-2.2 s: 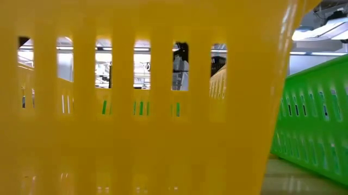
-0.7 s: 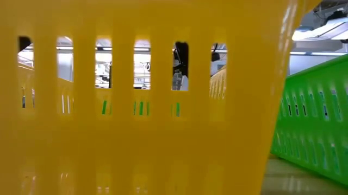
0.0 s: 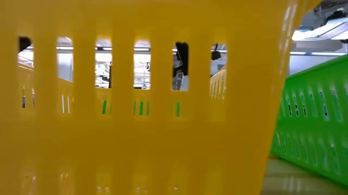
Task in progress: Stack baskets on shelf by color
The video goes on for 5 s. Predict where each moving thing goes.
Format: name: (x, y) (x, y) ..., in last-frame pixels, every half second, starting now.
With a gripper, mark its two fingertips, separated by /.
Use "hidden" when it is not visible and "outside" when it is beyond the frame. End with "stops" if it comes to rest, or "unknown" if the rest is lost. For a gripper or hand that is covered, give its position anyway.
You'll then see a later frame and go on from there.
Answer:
left gripper: (195, 89)/(203, 89) (195, 89)/(203, 89) (195, 86)/(204, 86) (195, 81)/(205, 81) (195, 80)/(205, 80) (195, 82)/(205, 82) (195, 85)/(204, 85) (196, 89)/(204, 89) (196, 89)/(204, 89) (192, 84)/(206, 84) (190, 73)/(206, 73)

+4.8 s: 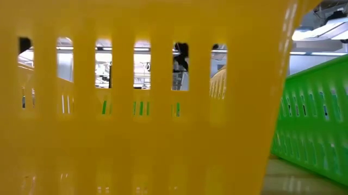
left gripper: (190, 73)/(206, 73) outside outside outside outside outside (107, 74)/(87, 79) (107, 93)/(87, 95) (108, 100)/(101, 100) outside outside

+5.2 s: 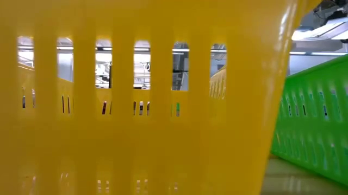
green slotted basket: hidden (174, 57) (172, 77) (172, 86) (174, 94) (174, 94) (174, 94) (175, 96) (177, 100) stops
left gripper: outside (155, 47)/(159, 47) (152, 67)/(157, 67) (151, 74)/(156, 74) (154, 83)/(158, 83) (154, 83)/(158, 83) (154, 84)/(159, 84) (152, 80)/(161, 80) (149, 74)/(164, 74) outside outside

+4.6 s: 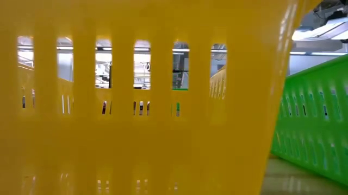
green slotted basket: (315, 119) (315, 119) (315, 119) (315, 119) (315, 119) (314, 116) (311, 112) (309, 108) (264, 73) (207, 30) (191, 39)

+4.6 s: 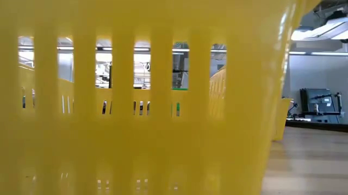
green slotted basket: (196, 22) (190, 43) (185, 65) (182, 77) (182, 77) (182, 79) (180, 93) (179, 97) stops
right gripper: outside outside outside (187, 73)/(192, 73) (187, 73)/(191, 73) (188, 74)/(192, 74) (184, 70)/(199, 71) (180, 80)/(189, 80) (176, 85)/(178, 85) (173, 80)/(171, 80) (171, 79)/(166, 79)

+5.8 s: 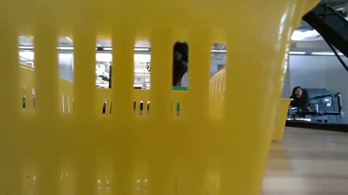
right gripper: (173, 86)/(170, 85) (177, 87)/(179, 87) (182, 87)/(186, 87) (185, 83)/(190, 83) (182, 79)/(186, 79) (178, 81)/(181, 80) (183, 87)/(186, 87) (187, 87)/(191, 87) (189, 81)/(194, 81) outside outside

